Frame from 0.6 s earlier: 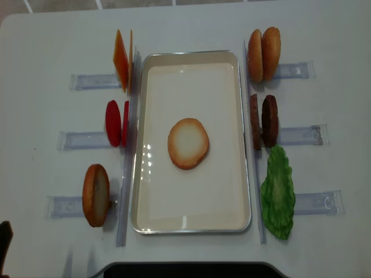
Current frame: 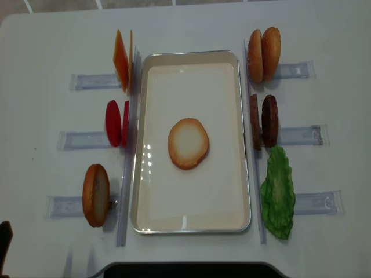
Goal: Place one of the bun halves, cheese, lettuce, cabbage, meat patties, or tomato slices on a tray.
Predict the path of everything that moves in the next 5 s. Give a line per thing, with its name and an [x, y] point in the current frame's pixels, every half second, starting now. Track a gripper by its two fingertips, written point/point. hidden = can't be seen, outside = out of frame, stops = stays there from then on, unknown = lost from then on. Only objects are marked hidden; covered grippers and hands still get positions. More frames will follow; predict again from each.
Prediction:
green lettuce leaf: [280, 189] [280, 189] [280, 189] [280, 189] [280, 189] [280, 189] [271, 155] [248, 101] [174, 100] [167, 142] [166, 143]
right black gripper: outside outside outside [303, 149]/[337, 150] [279, 165]/[312, 162] [276, 176]/[298, 174] [273, 144]/[281, 143] [251, 90]/[255, 89] [180, 90]/[183, 89] [166, 130]/[169, 129] [166, 132]/[169, 130]

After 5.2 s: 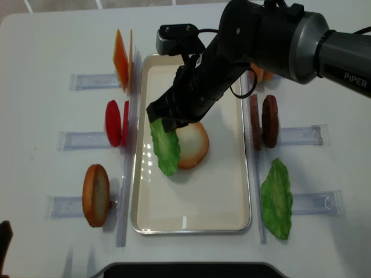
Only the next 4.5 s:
green lettuce leaf: [165, 143] [173, 142] [182, 140] [188, 140] stops
right black gripper: [166, 131]/[169, 129] [175, 129]/[177, 126] [189, 117]/[195, 114] [224, 77]/[240, 69] [253, 43]/[277, 32] outside outside outside outside outside

